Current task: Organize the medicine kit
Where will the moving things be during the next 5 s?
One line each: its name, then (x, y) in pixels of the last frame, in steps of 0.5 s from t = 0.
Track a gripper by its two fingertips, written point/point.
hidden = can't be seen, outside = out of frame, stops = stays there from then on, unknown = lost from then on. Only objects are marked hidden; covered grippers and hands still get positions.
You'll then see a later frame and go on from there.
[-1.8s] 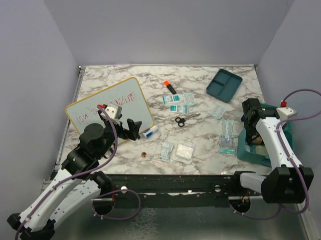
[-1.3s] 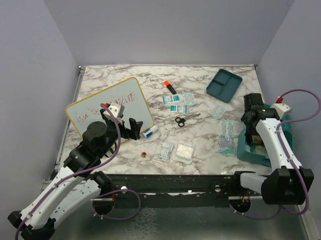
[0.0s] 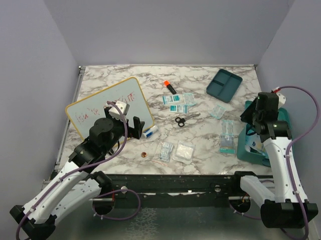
white gauze packet: (184, 152) (184, 152) (184, 152) (184, 152) (183, 153) (183, 154) (183, 154) (182, 153) (188, 140) (208, 127) (236, 131)
robot's right gripper: (245, 113)/(253, 119) (218, 118)/(226, 123) (191, 137)/(198, 139) (188, 145)/(195, 147) (189, 147)/(193, 148) (191, 147)/(192, 147) (190, 152)/(195, 153) (190, 152)/(190, 153) (192, 140)/(192, 140) (222, 121)/(222, 121) (253, 128)/(253, 128)

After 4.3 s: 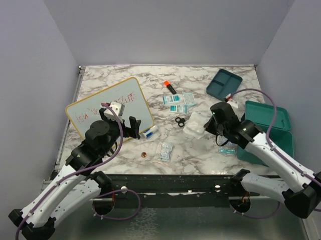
white gauze packet: (196, 125) (225, 129) (251, 135) (264, 144) (266, 146) (268, 148) (269, 148) hidden hidden hidden hidden
robot's right gripper: (206, 125)/(206, 125) (242, 124)/(242, 124) (265, 135)/(265, 135) (279, 144)/(279, 144) (278, 145)/(280, 148) (273, 140)/(276, 144) (247, 118)/(254, 124) (224, 124)/(231, 129) (216, 132)/(224, 135) (216, 135)/(225, 138) (214, 138)/(221, 139)

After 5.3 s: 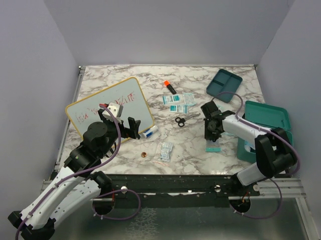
clear bag with teal strip: (213, 143) (213, 139) (212, 135) (211, 131) (232, 133) (254, 135) (269, 139) (271, 145) (272, 147) (272, 147) hidden
robot's right gripper: (207, 139)/(210, 139) (201, 137)/(201, 137) (201, 134)/(201, 134) (208, 125)/(208, 125) (233, 110)/(233, 110) (269, 117)/(269, 117) (283, 131)/(283, 131) (283, 137)/(284, 138) (279, 131)/(279, 131) (254, 109)/(255, 109) (217, 115)/(222, 117)

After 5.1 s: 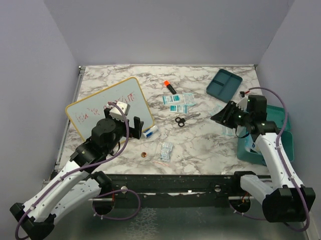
clear bag of small sachets: (164, 152) (164, 152) (164, 152) (163, 153) (163, 153) (172, 144) (184, 133) (197, 125) (215, 126) (233, 127) hidden
robot's right gripper: (211, 118)/(215, 120) (184, 140)/(189, 141) (171, 145)/(176, 146) (168, 145)/(173, 146) (170, 146)/(170, 146) (169, 140)/(169, 140) (179, 129)/(179, 129) (199, 113)/(199, 113) (229, 107)/(229, 107) (250, 109)/(250, 109) (263, 114)/(263, 114)

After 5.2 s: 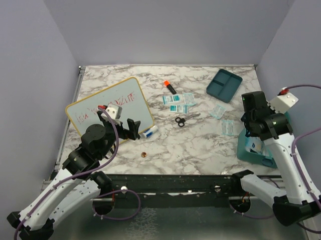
robot's right gripper: (267, 118)/(267, 118) (277, 131)/(277, 131) (283, 138)/(283, 138) (283, 136)/(284, 138) (285, 138)/(286, 140) (290, 144)/(291, 146) (284, 149)/(285, 151) (278, 148)/(279, 149) (280, 136)/(280, 137) (258, 105)/(261, 108) (208, 104)/(212, 107)

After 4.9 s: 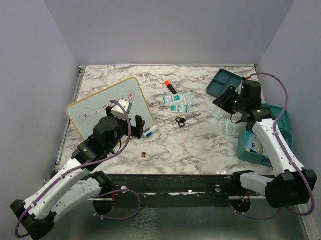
white roll with blue label: (150, 131) (150, 131) (150, 131) (150, 132) (153, 132) (158, 130) (164, 129) (184, 127) (213, 124) (240, 121) hidden
robot's left gripper: (126, 115)/(144, 121) (121, 113)/(141, 118) (116, 113)/(136, 118) stops
robot's right gripper: (213, 102)/(217, 105) (170, 119)/(177, 123) (154, 123)/(160, 129) (152, 124)/(158, 131) (152, 127)/(156, 132) (154, 129)/(156, 131) (168, 130)/(170, 131) (184, 115)/(185, 116) (229, 106)/(230, 108) (251, 118)/(252, 119) (267, 132)/(268, 134)

